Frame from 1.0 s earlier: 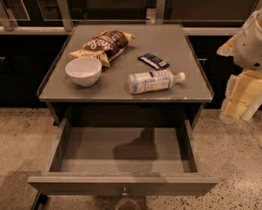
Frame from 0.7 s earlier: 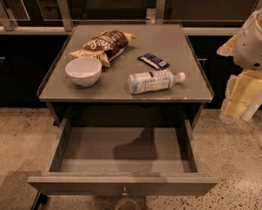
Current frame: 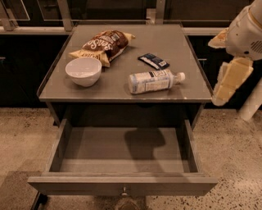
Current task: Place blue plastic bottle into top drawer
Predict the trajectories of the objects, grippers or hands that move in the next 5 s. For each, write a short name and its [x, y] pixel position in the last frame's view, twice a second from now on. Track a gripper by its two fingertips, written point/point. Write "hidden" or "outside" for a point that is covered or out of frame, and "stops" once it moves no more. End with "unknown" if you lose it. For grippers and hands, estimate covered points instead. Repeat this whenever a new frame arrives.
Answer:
clear plastic bottle with blue and white label: [155, 81] [155, 81] [155, 81] [155, 81] [155, 81] [155, 82] [154, 82] [156, 84] [163, 90] [165, 106] [167, 123]
robot gripper: [217, 103]/[209, 44] [198, 89]/[192, 43] [180, 86]/[178, 49] [165, 89]/[166, 57] [158, 94]/[161, 60] [152, 95]/[155, 69] [151, 92]/[154, 74] [153, 94]/[157, 77] [159, 101]/[165, 82] [161, 117]/[167, 100] [161, 133]/[168, 118]

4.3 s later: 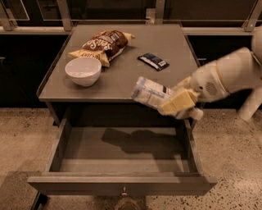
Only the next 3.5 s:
clear plastic bottle with blue and white label: [165, 100] [166, 117] [168, 134] [166, 146] [156, 144] stops
robot gripper: [160, 112]/[167, 94] [161, 128]/[167, 112] [162, 144]/[168, 130] [159, 154]/[165, 142] [149, 151]/[155, 140] stops

